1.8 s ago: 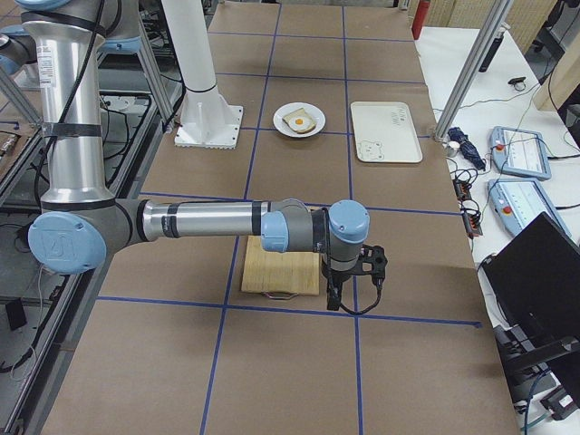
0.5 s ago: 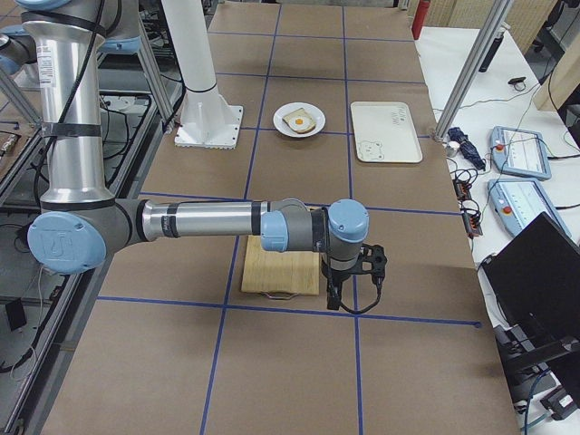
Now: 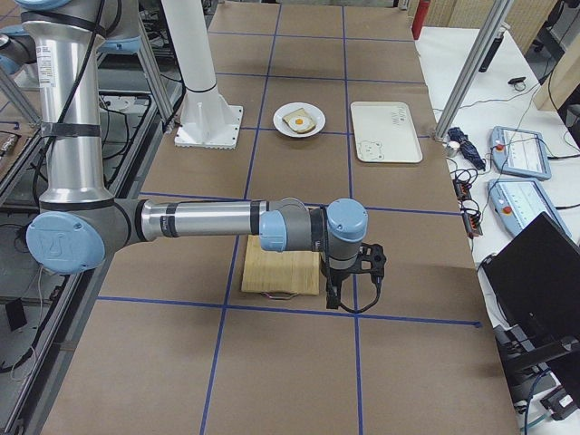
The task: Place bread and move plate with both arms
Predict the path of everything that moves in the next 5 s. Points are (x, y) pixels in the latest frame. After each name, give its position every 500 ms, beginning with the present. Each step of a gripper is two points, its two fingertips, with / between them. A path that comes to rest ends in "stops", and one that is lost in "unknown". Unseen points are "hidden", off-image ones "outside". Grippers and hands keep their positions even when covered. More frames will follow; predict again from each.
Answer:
robot's left gripper: outside outside outside outside outside/(338, 3) stops
robot's right gripper: (332, 272)/(331, 303) (336, 264)/(336, 296) (342, 256)/(344, 286) (342, 238)/(346, 266) (341, 212)/(342, 238) (320, 202)/(317, 227) (305, 209)/(303, 234) (300, 216)/(298, 240) (297, 219)/(296, 239) (296, 222)/(294, 240) (295, 225)/(294, 237)

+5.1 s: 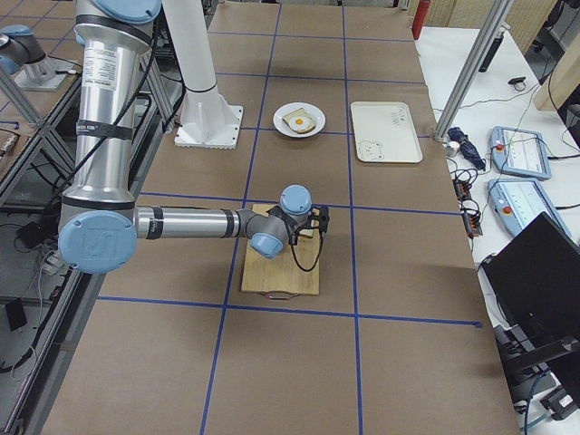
plain bread slice: (296, 223) hidden hidden hidden hidden hidden hidden (301, 122) stops
robot's left gripper: (336, 1)/(338, 6) (335, 1)/(338, 7) (337, 4)/(340, 10) (340, 26)/(344, 29) (341, 46)/(347, 48) (342, 53)/(349, 54) (342, 54)/(349, 55) (341, 54)/(349, 55) (336, 69)/(343, 71) (320, 84)/(325, 83) (310, 96)/(314, 93)
robot's right gripper: (294, 227)/(294, 235) (294, 227)/(294, 228) (304, 202)/(304, 203) (326, 154)/(326, 155) (321, 112)/(321, 113) (300, 103)/(300, 104) (294, 109)/(294, 109) (296, 111)/(296, 111) (304, 96)/(301, 109) (321, 98)/(316, 119) (332, 110)/(326, 131)

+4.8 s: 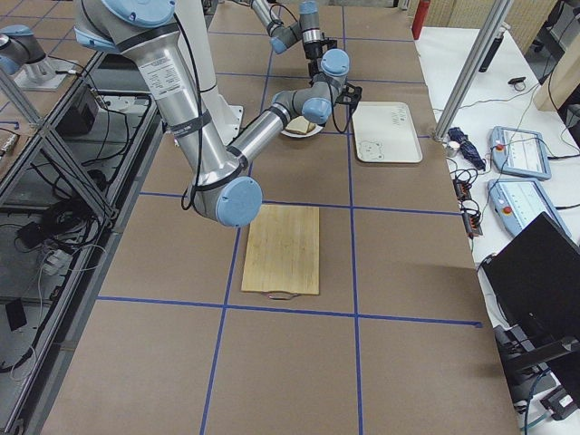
round white plate: (299, 120) (299, 120) (299, 120) (299, 120) (299, 120) (299, 120) (299, 119) (298, 119) (298, 119) (323, 114) (344, 112)
robot's left gripper: (313, 91)/(318, 88) (307, 100)/(311, 97) (302, 104)/(305, 102) (299, 105)/(302, 104) (297, 107)/(299, 105) (294, 108)/(296, 107) (294, 109)/(295, 109) (293, 107)/(293, 107) (292, 101)/(292, 101) (315, 99)/(315, 99) (347, 105)/(347, 105)
robot's right gripper: (330, 106)/(324, 127) (331, 113)/(326, 133) (332, 114)/(327, 135) (332, 115)/(327, 136) (331, 116)/(326, 136) (330, 115)/(326, 136) (330, 116)/(325, 137) (331, 116)/(327, 136) (334, 117)/(329, 138) stops

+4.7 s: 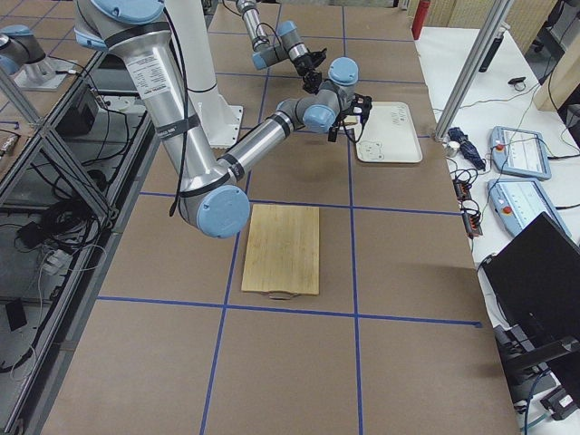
round white plate: (332, 112) (350, 111) (369, 110) (383, 110) (382, 112) stops
robot's left gripper: (325, 102)/(326, 101) (355, 102)/(356, 102) (363, 102)/(364, 102) (363, 105)/(364, 104) (353, 111)/(359, 108) (340, 95)/(352, 91) (345, 48)/(353, 49) (338, 14)/(338, 21) outside outside outside
robot's right gripper: (336, 118)/(332, 140) (336, 117)/(332, 139) (336, 118)/(332, 139) (337, 118)/(333, 140) (338, 118)/(334, 140) (339, 130)/(337, 152) (347, 160)/(348, 182) (353, 199)/(361, 222) (343, 244)/(354, 271) (334, 285)/(340, 316) (323, 288)/(324, 321)

